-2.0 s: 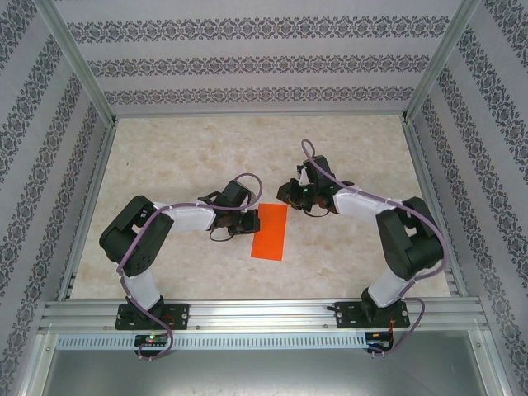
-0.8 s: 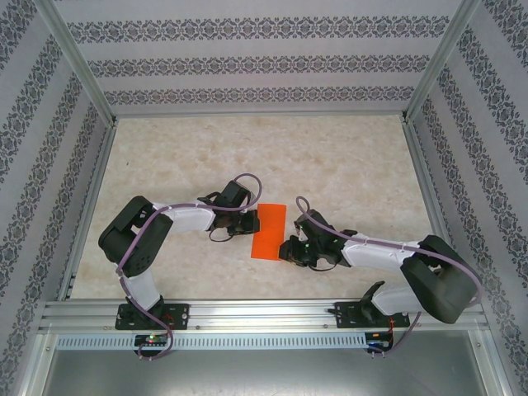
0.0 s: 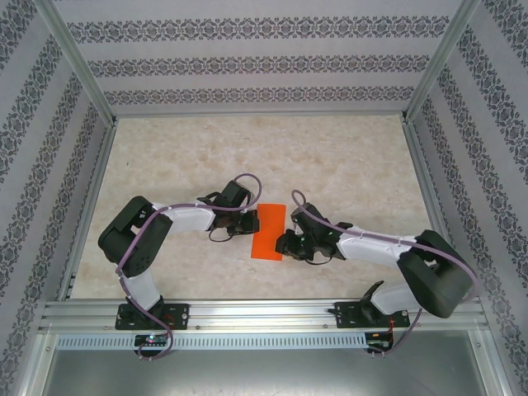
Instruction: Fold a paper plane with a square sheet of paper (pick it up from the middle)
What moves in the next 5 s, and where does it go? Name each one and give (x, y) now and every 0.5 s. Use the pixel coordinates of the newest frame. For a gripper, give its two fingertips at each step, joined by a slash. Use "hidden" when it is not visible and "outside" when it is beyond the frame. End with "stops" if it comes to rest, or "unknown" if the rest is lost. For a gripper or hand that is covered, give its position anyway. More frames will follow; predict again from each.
robot's left gripper: (257, 230)/(257, 230) (248, 222)/(255, 221) (244, 230)/(253, 228) (246, 232)/(254, 230) (246, 232)/(254, 230) (246, 232)/(254, 230) (246, 232)/(255, 230) (247, 233)/(256, 231) (250, 238)/(259, 235) (254, 237)/(262, 234) (256, 235)/(262, 233)
robot's right gripper: (276, 251)/(281, 253) (279, 231)/(287, 234) (275, 231)/(283, 234) stops

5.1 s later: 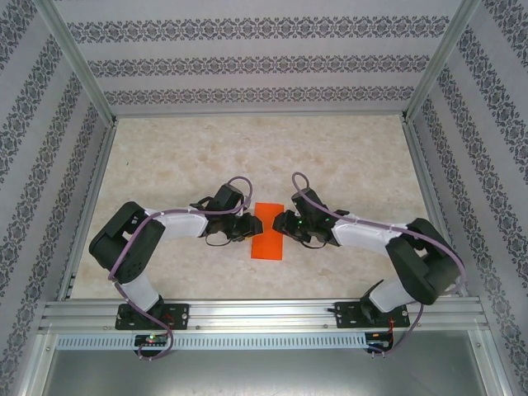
robot's right gripper: (275, 227)/(283, 231) (287, 216)/(302, 222) (283, 221)/(300, 218) (282, 223)/(300, 216) (279, 233)/(294, 225) (259, 252)/(273, 237) (258, 247)/(273, 233) (259, 248)/(275, 233) (258, 257)/(272, 240) (250, 250)/(264, 234) (256, 243)/(262, 238)

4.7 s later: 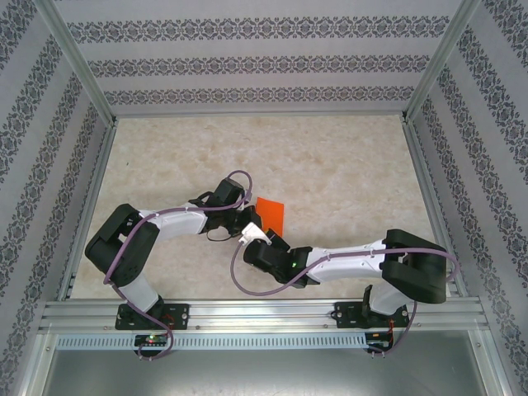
robot's left gripper: (260, 228)/(261, 227) (260, 228)/(262, 227) (253, 224)/(259, 221) (245, 220)/(252, 218) (245, 225)/(251, 222) stops
robot's right gripper: (253, 247)/(264, 236) (258, 242)/(260, 239) (261, 242)/(261, 242) (261, 242)/(261, 242) (265, 238)/(266, 238) (268, 237)/(268, 237) (267, 237)/(267, 237) (269, 234)/(270, 234) (271, 234)/(271, 234) (271, 234)/(272, 234) (276, 236)/(276, 236)

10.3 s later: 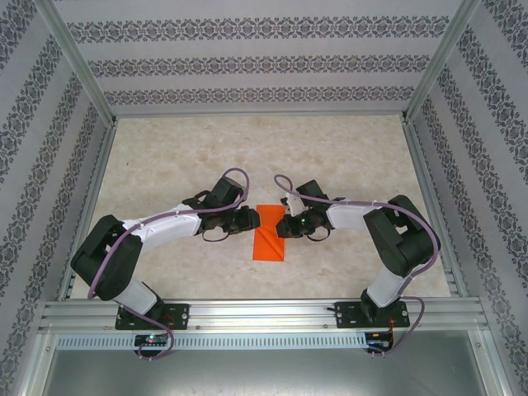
robot's left gripper: (252, 227)/(259, 225) (253, 227)/(259, 225) (253, 227)/(259, 225) (253, 228)/(259, 226) (259, 230)/(263, 228) (268, 230)/(271, 229) (266, 236)/(269, 234) stops
robot's right gripper: (276, 234)/(277, 234) (275, 233)/(276, 233) (274, 234)/(276, 234) (275, 234)/(276, 234) (275, 234)/(276, 234) (275, 234)/(276, 234) (274, 234)/(276, 234) (277, 221)/(281, 221) (271, 244)/(272, 244) (269, 243)/(270, 243) (271, 248)/(273, 248)

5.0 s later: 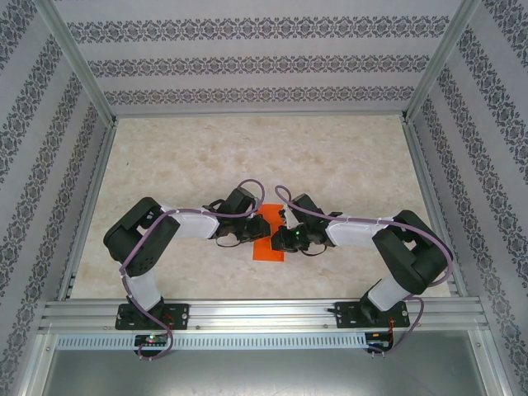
robot's right gripper: (271, 248)/(273, 248) (266, 251)/(269, 251) (277, 232)/(286, 235) (274, 236)/(282, 240) (274, 238)/(283, 242) (274, 238)/(279, 240) (278, 236)/(278, 236) (277, 236)/(277, 237) (277, 237)/(278, 238) (280, 228)/(284, 230) (271, 244)/(272, 244)

